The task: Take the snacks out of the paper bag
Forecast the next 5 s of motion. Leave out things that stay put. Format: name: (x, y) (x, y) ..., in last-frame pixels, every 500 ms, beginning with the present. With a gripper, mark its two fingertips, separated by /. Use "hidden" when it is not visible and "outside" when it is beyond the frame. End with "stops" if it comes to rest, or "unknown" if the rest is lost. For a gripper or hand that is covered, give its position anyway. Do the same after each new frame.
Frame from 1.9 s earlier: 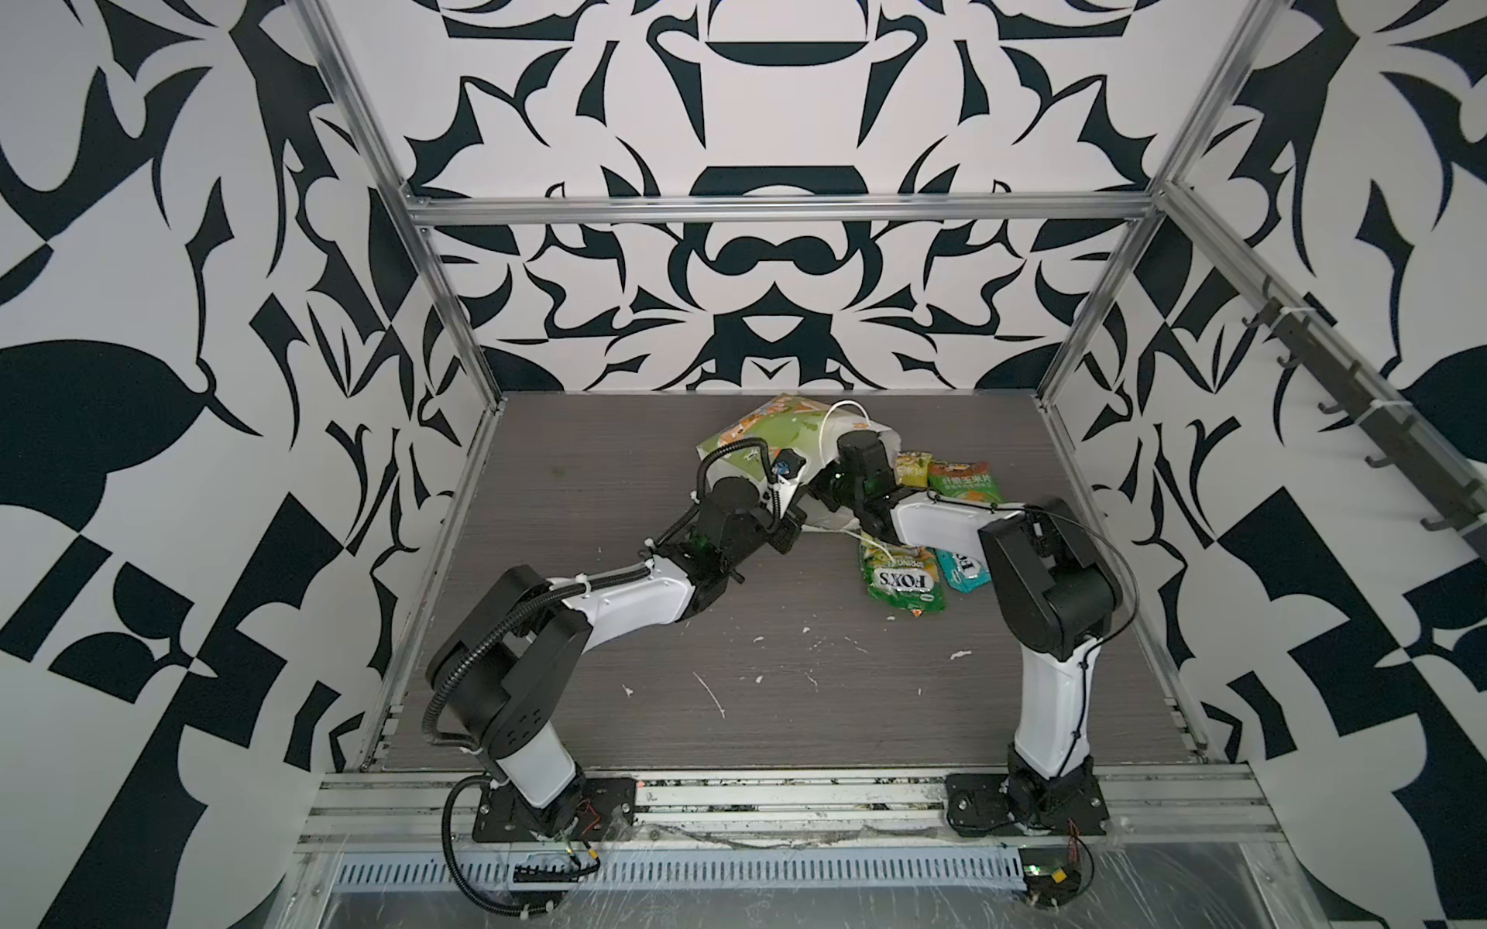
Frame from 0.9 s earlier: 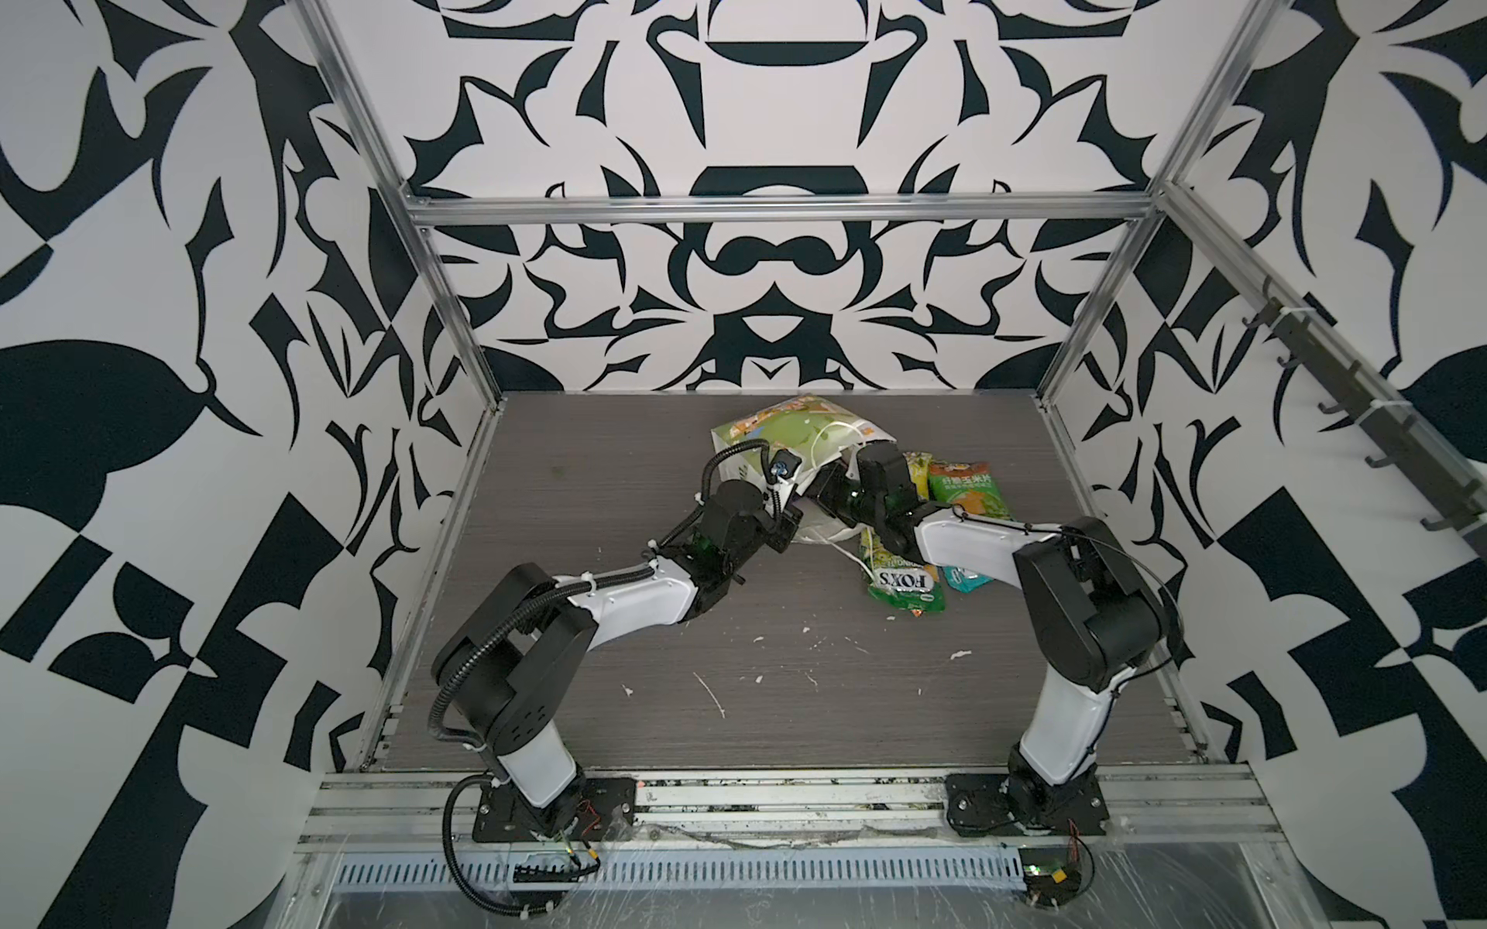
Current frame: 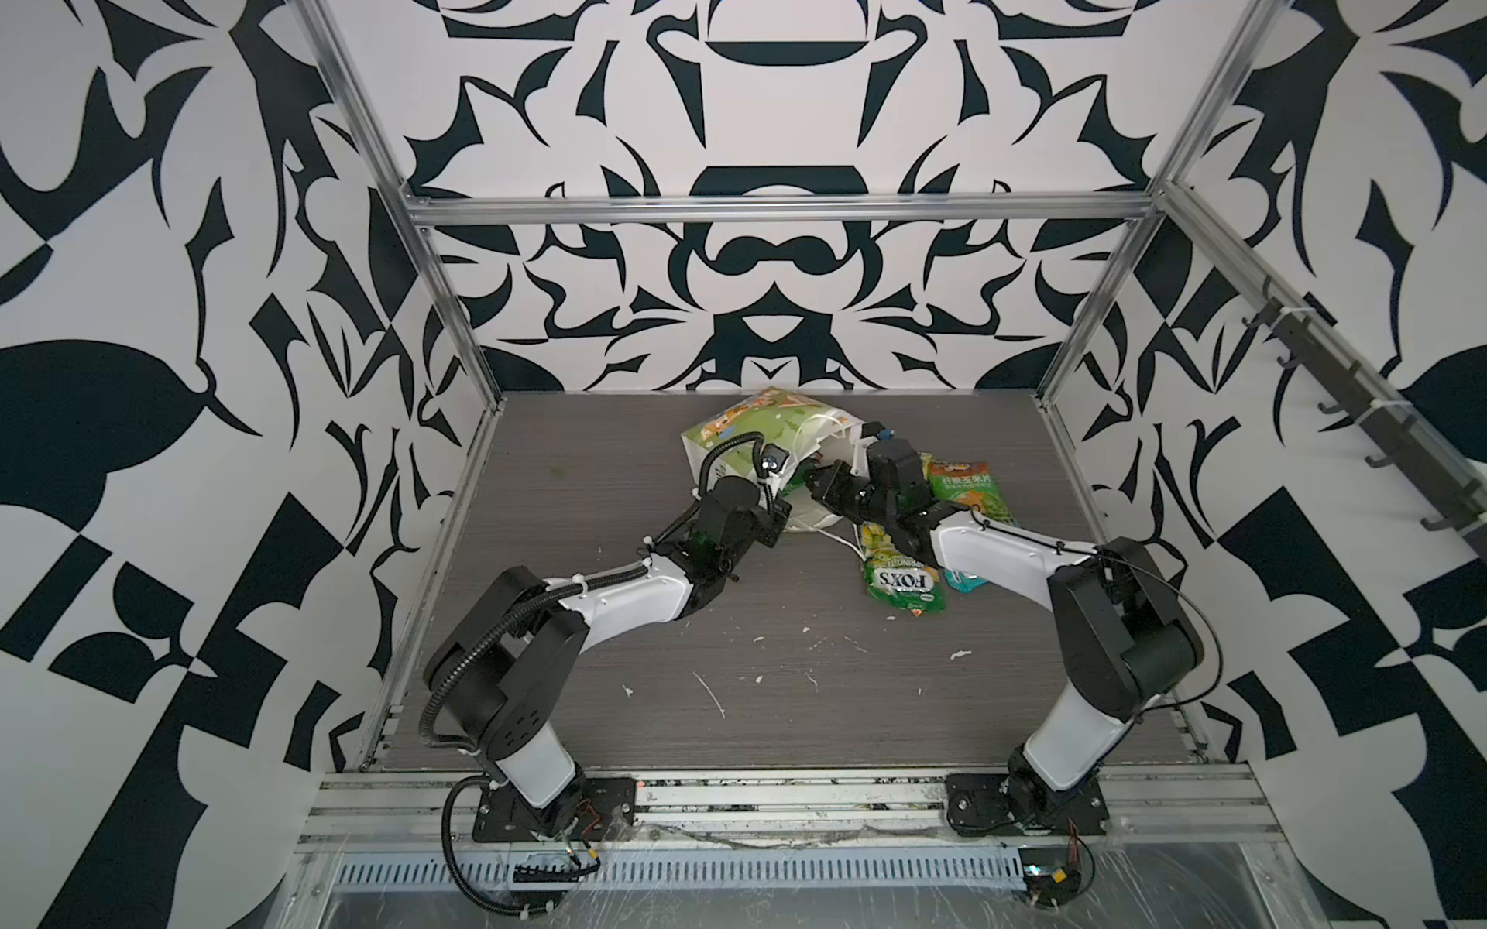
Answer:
green snack packet: (797, 478) (797, 492) (792, 495) (790, 508) (794, 509) hidden hidden hidden (790, 497) stops
robot's left gripper: (773, 480)/(775, 481) (772, 478)/(773, 478) (773, 478)/(774, 479) (764, 474)/(785, 487) (758, 494)/(796, 529) (786, 513)/(811, 547) (789, 504)/(789, 506) (769, 465)/(770, 466) stops
robot's right gripper: (805, 480)/(805, 480) (827, 499)/(828, 500) (843, 502)/(843, 502) (844, 504)/(844, 504) (866, 497)/(866, 497) (871, 495)/(872, 495) (874, 496)/(875, 497) (826, 516)/(827, 517) (810, 522)/(821, 530) (799, 514)/(810, 527) (793, 498)/(803, 513)

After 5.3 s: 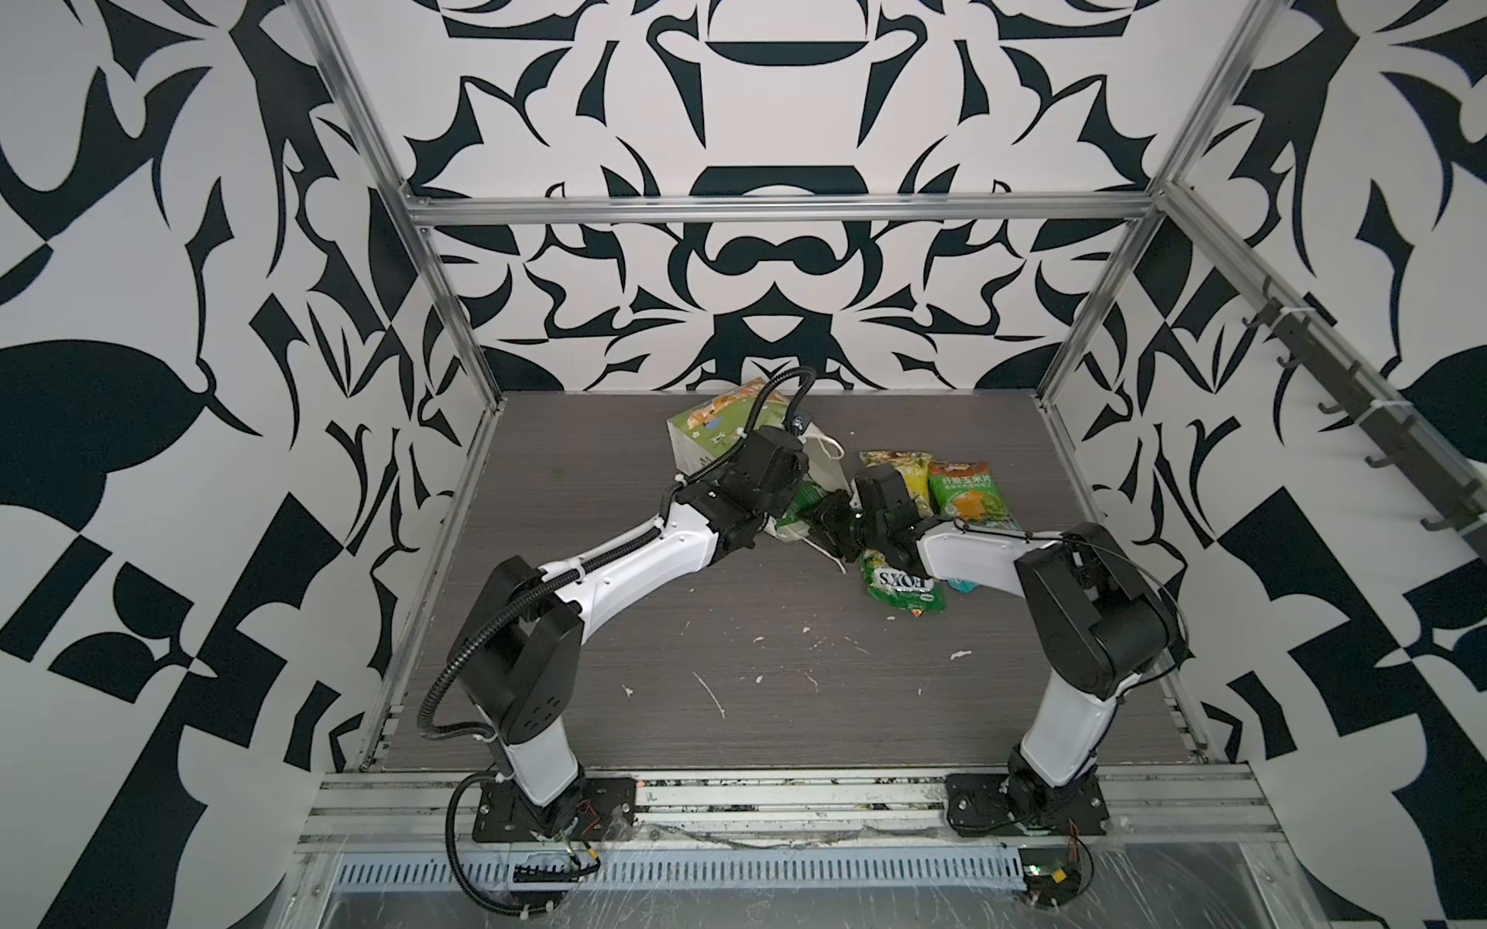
green snack packet: (790, 497) (790, 497) (789, 496) (793, 486) (825, 491) (854, 505) (881, 520) (886, 539) (887, 567) (903, 630) (916, 664)
purple snack packet: hidden hidden hidden hidden (757, 455) (755, 468) (753, 483) (757, 492) (756, 492) (759, 483) (762, 475)
robot's left gripper: (768, 459)/(770, 459) (770, 460)/(771, 461) (771, 461)/(772, 462) (761, 460)/(762, 461) (736, 444)/(738, 445) (717, 440)/(718, 441) (715, 433)/(717, 434) (711, 435)/(712, 435) (718, 437)/(719, 437) (726, 436)/(727, 436) (732, 444)/(733, 445)
robot's right gripper: (798, 513)/(808, 529) (793, 507)/(803, 523) (788, 503)/(790, 507) (794, 480)/(794, 480) (838, 478)/(838, 478) (889, 486)/(890, 486) (890, 511)/(890, 511) (884, 520)/(884, 520) (885, 546)/(885, 547) (913, 625)/(913, 625) (920, 644)/(927, 646)

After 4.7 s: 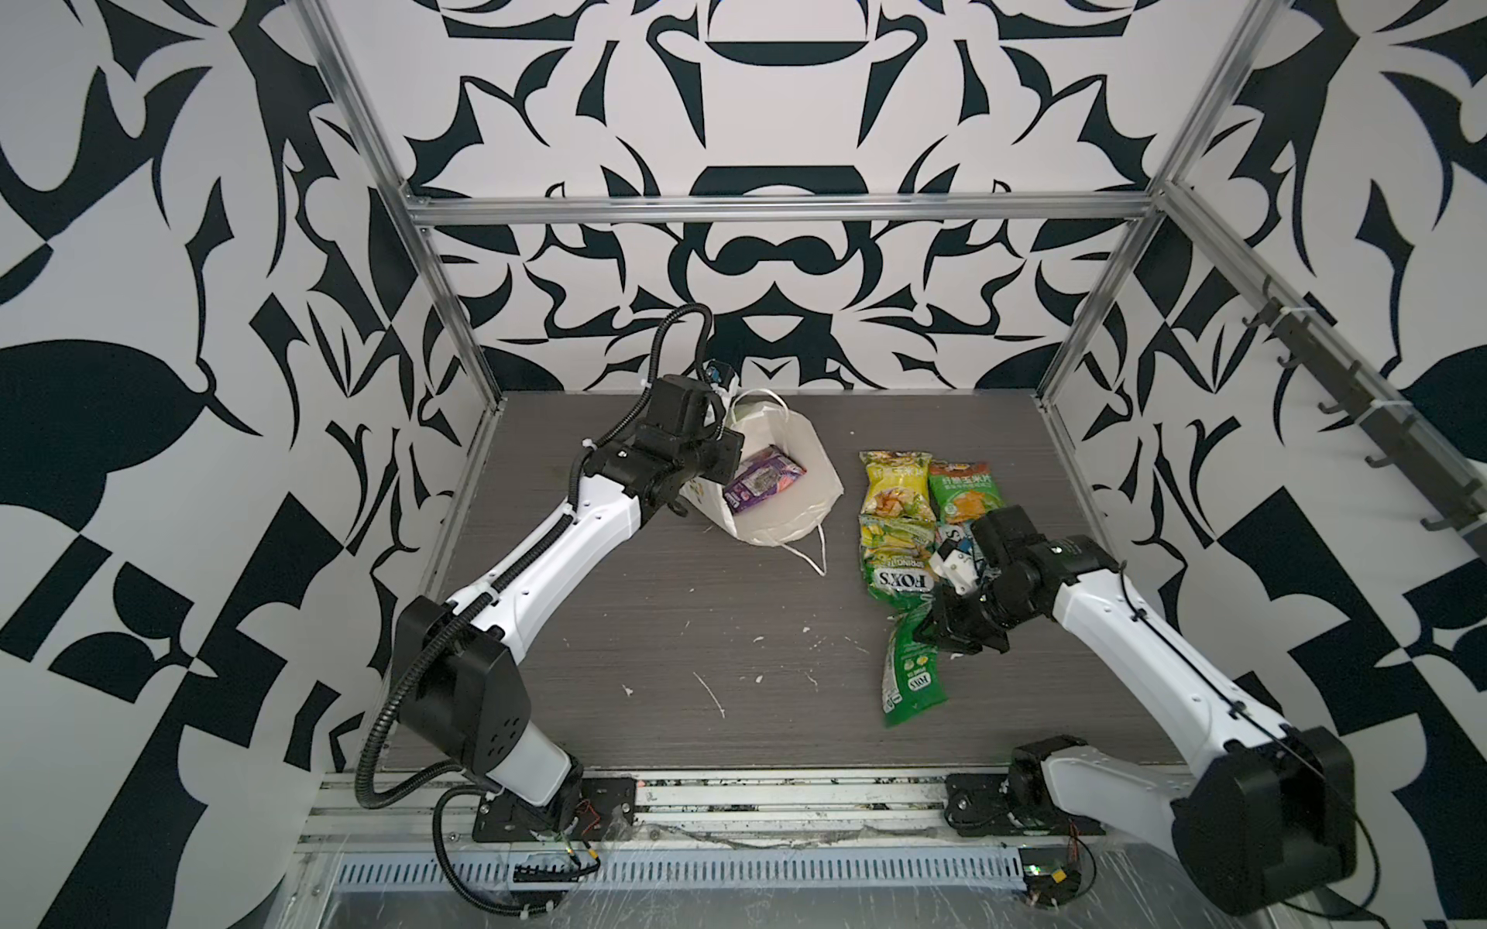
green snack packet: (913, 664) (918, 664) (931, 684) (934, 687) (914, 673) (895, 671) stops
robot's left gripper: (728, 439)/(729, 440) (733, 445)/(734, 445) (737, 447)/(738, 448) (740, 453)/(741, 453) (740, 454)/(741, 455) (740, 454)/(741, 455) (745, 448)/(746, 449) (752, 447)/(753, 448) (753, 446)/(754, 447) (755, 448)/(756, 449) (769, 456)/(771, 456)
robot's right gripper: (919, 644)/(920, 644) (924, 622)/(944, 627) (925, 562)/(944, 565) (922, 645)/(951, 653) (876, 638)/(898, 642) (848, 568)/(867, 569) (789, 502)/(790, 502) (770, 477)/(781, 485) (764, 493)/(771, 495) (756, 481)/(765, 484) (757, 471)/(777, 483)

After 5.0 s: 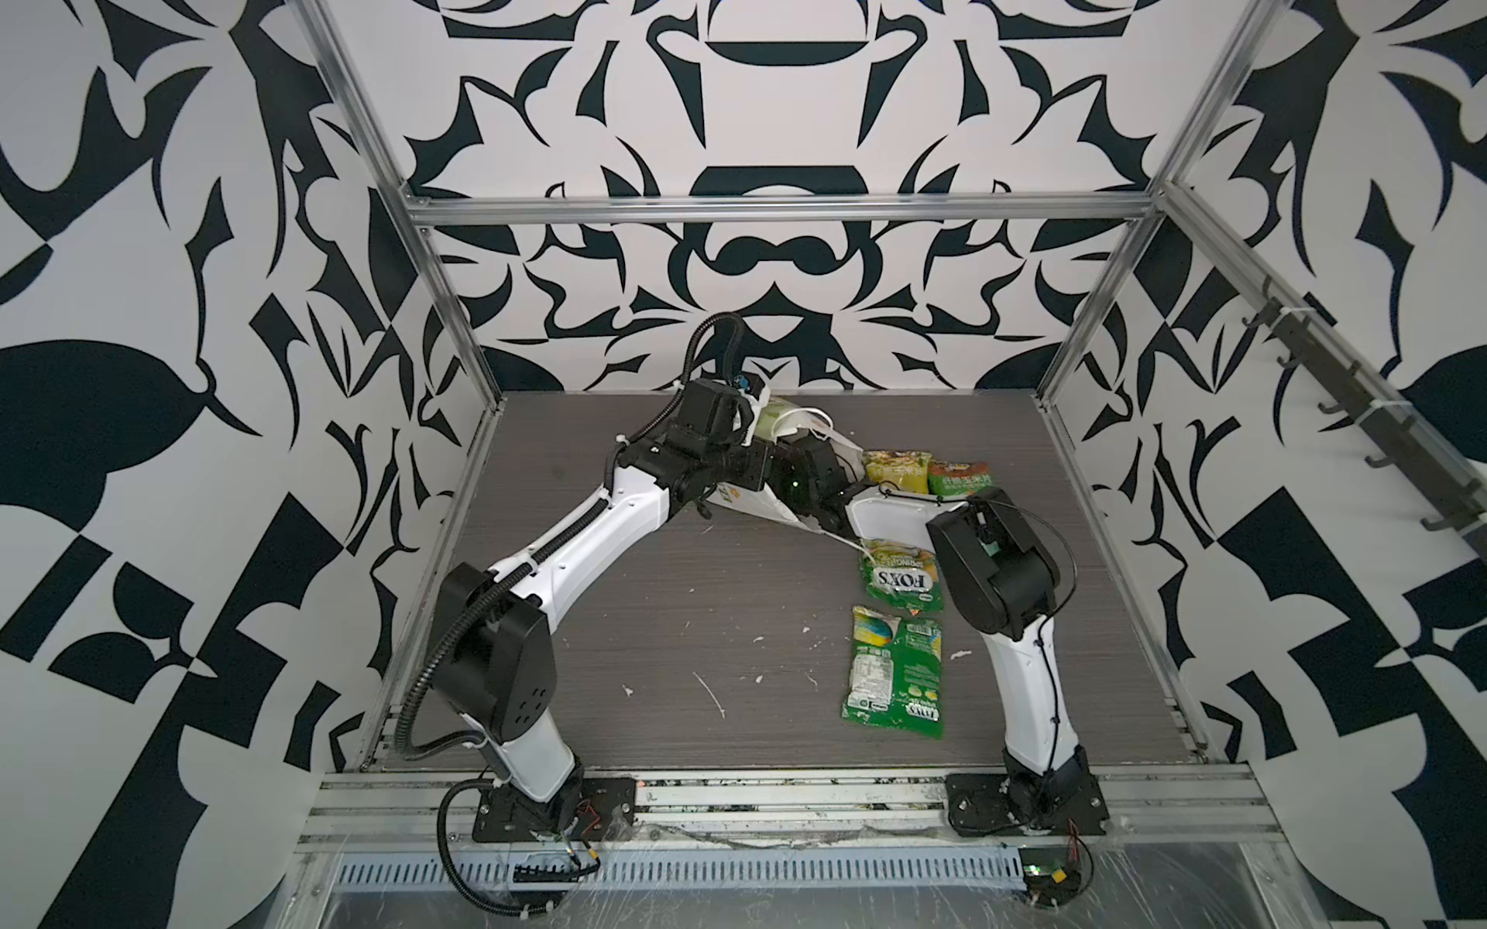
paper bag: (776, 464) (774, 460) (769, 460) (765, 460) (755, 460) (747, 460) (742, 463) (737, 466) (739, 458) (739, 455) (769, 413)
purple snack packet: hidden hidden hidden (785, 490) (784, 494) (781, 497) (781, 497) (781, 497) (792, 502) (829, 499) (932, 632)
robot's left gripper: (769, 456)/(771, 456) (776, 458)/(777, 458) (770, 456)/(772, 456) (760, 453)/(761, 453) (756, 453)/(757, 453) (755, 457)/(756, 457) (763, 460)/(765, 460) (770, 472)/(772, 472) (758, 468)/(759, 468) (742, 451)/(743, 451) (721, 402)/(723, 402)
robot's right gripper: (757, 471)/(777, 483) (767, 472)/(767, 473) (780, 480)/(780, 480) (795, 488)/(796, 488) (797, 496)/(804, 501) (791, 497)/(804, 509) (773, 494)/(787, 511) (772, 499)/(772, 499) (795, 501)/(796, 501) (845, 482)/(845, 482) (994, 460)/(994, 461)

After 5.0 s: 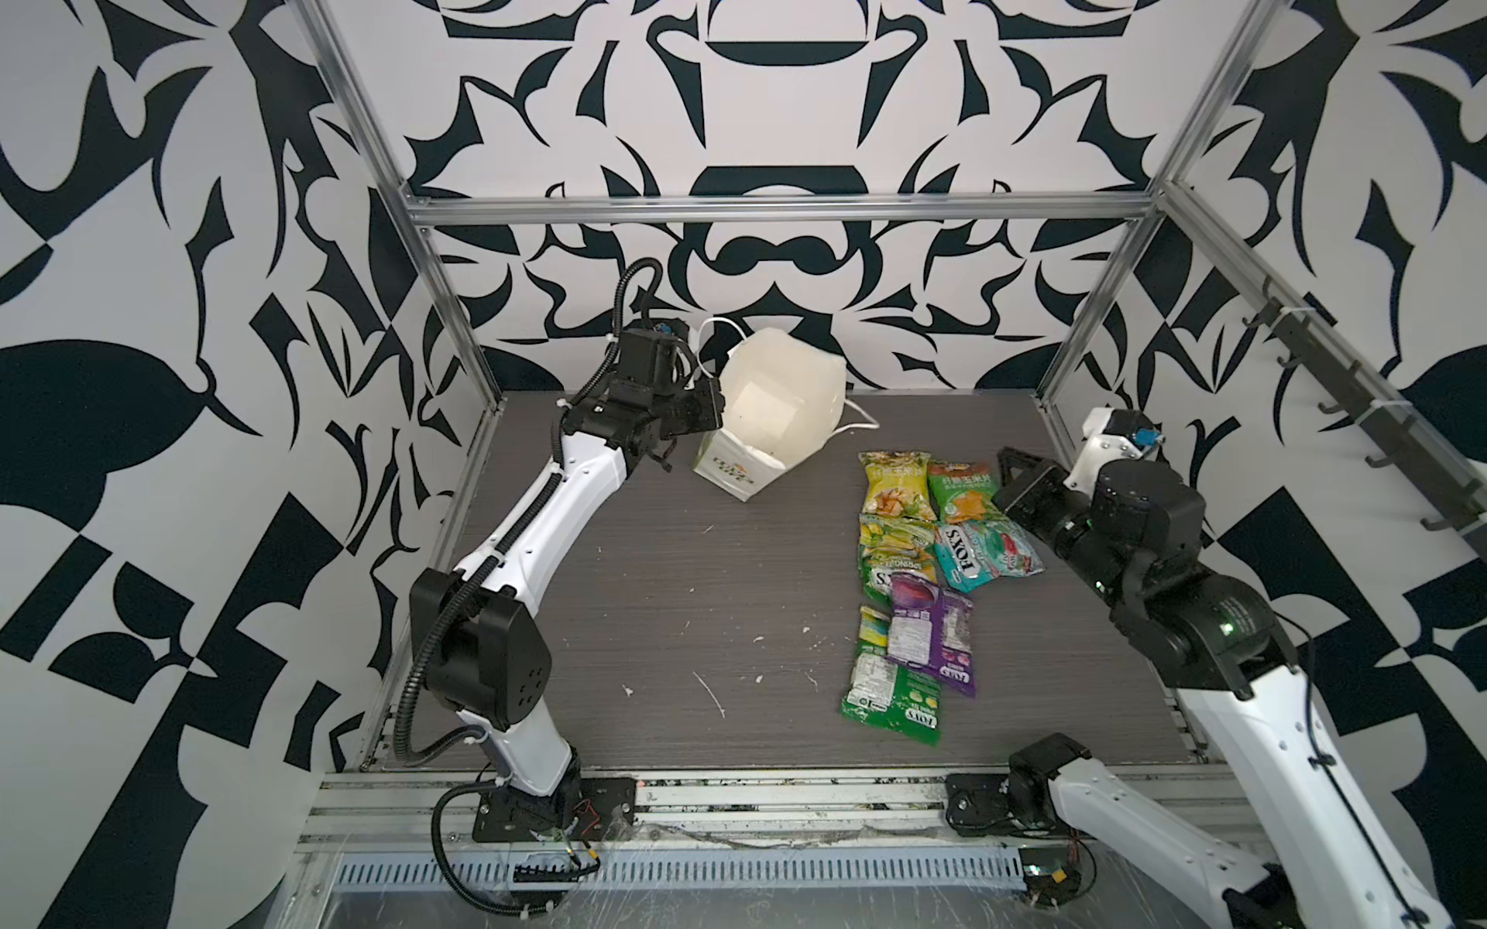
purple snack packet: (932, 632) (953, 640) stops
robot's left gripper: (721, 402)/(723, 402) (704, 424)/(709, 420) (677, 413)/(714, 396) (613, 420)/(639, 411) (623, 478)/(657, 465) (534, 517)/(592, 492) (498, 566)/(559, 537) (522, 556)/(581, 539) (544, 526)/(603, 520) (530, 530)/(588, 519) (531, 530)/(588, 519)
robot's right gripper: (994, 460)/(994, 461) (930, 511)/(931, 511) (864, 470)/(864, 470) (841, 451)/(844, 452) (870, 484)/(882, 487) (971, 507)/(1018, 524) (975, 523)/(1038, 543) (985, 531)/(1045, 548) (950, 543)/(1006, 548) (944, 529)/(1002, 533) (938, 533)/(995, 535)

